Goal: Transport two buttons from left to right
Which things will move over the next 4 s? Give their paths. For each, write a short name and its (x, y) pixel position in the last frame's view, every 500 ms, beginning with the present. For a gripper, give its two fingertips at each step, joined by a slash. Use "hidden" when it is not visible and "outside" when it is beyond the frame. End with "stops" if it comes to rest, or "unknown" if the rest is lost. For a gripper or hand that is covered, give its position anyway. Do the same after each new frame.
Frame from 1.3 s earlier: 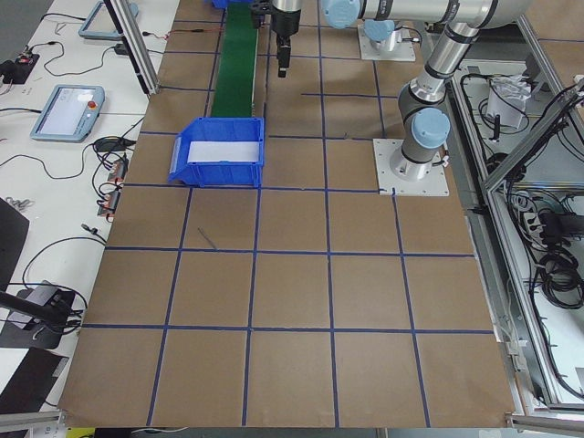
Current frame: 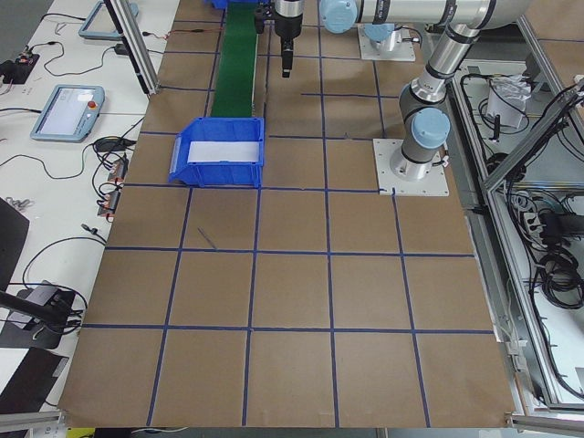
robot's right gripper: outside outside outside outside (219, 3)/outside outside outside outside outside

